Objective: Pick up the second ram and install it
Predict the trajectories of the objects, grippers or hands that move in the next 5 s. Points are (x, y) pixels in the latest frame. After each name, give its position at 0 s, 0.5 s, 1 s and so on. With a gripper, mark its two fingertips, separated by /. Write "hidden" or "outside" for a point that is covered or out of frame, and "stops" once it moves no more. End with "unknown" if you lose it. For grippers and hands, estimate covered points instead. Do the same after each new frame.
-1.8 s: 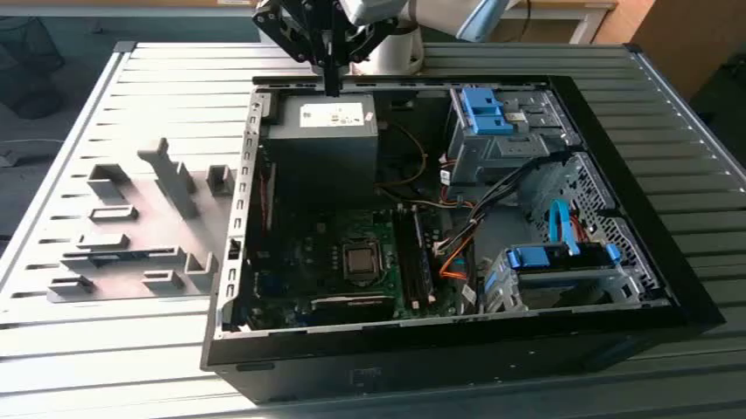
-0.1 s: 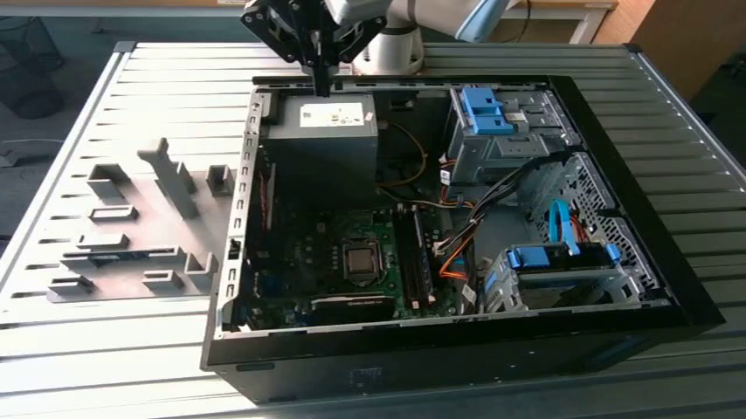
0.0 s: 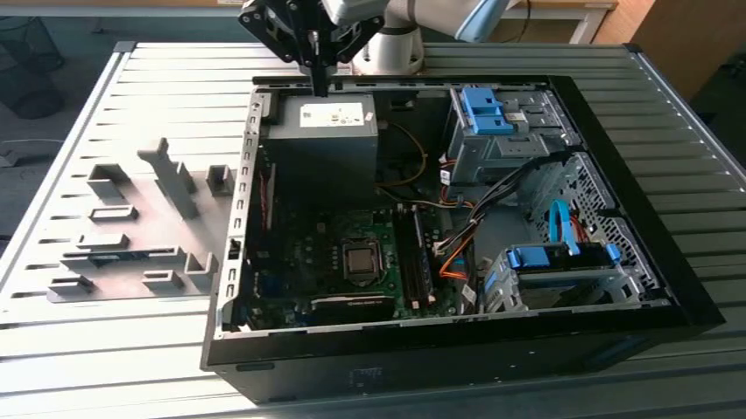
gripper: (321, 101)/(320, 101) (310, 101)/(310, 101) (298, 102)/(298, 102) (285, 102)/(285, 102) (278, 106)/(277, 106) (270, 112)/(269, 112) (266, 114)/(265, 114) (259, 116)/(258, 116) (253, 118)/(252, 118) (239, 122)/(238, 122) (217, 125)/(216, 125)

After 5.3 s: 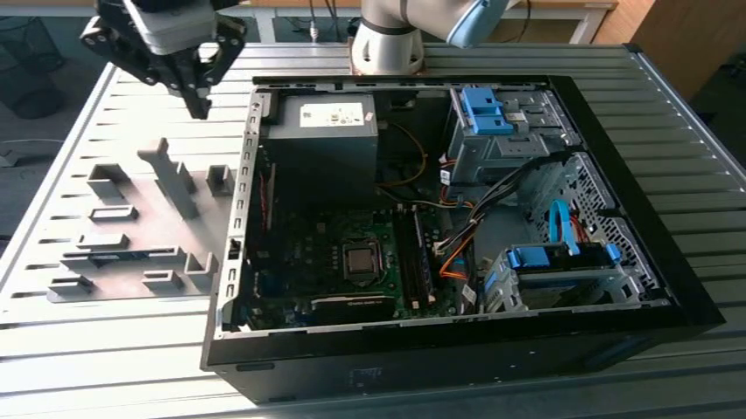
gripper: (203, 126)/(203, 126) (184, 127)/(183, 127) (182, 128)/(181, 128) (161, 130)/(160, 130) (143, 137)/(142, 137) (132, 147)/(131, 147) (115, 152)/(114, 152) (94, 155)/(93, 155) (88, 156)/(87, 156) (76, 157)/(76, 157) (57, 164)/(57, 164)

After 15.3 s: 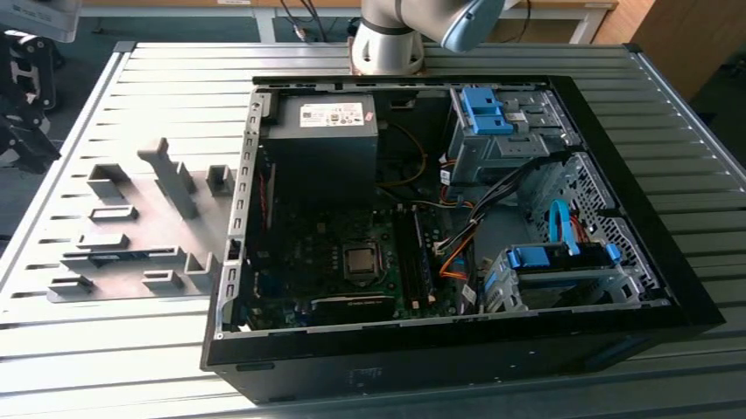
gripper: (45, 178)/(38, 185) (53, 171)/(34, 193) (56, 175)/(39, 197) (54, 178)/(38, 200) (56, 182)/(42, 204) (59, 186)/(47, 208) (61, 192)/(51, 213) (64, 197)/(53, 218) (65, 199)/(55, 220) (67, 202)/(57, 223) (70, 207)/(61, 228)

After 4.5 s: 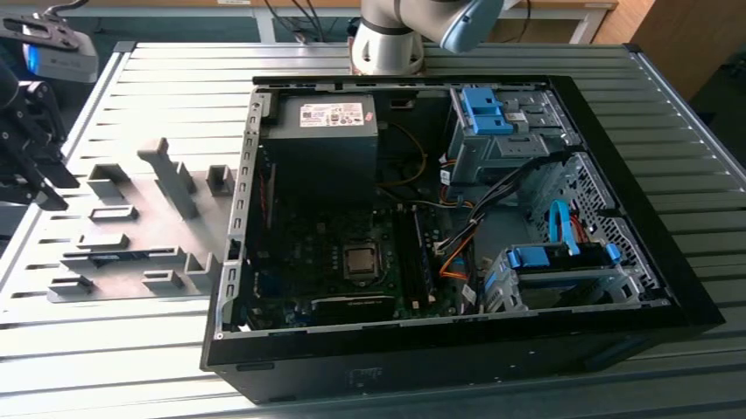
gripper: (67, 202)/(57, 223) (70, 207)/(61, 228) (74, 212)/(65, 233) (79, 216)/(69, 237) (84, 218)/(72, 244) (86, 220)/(75, 246) (90, 224)/(79, 250) (95, 229)/(84, 254) (99, 233)/(89, 258) (103, 236)/(93, 262) (105, 238)/(95, 264)

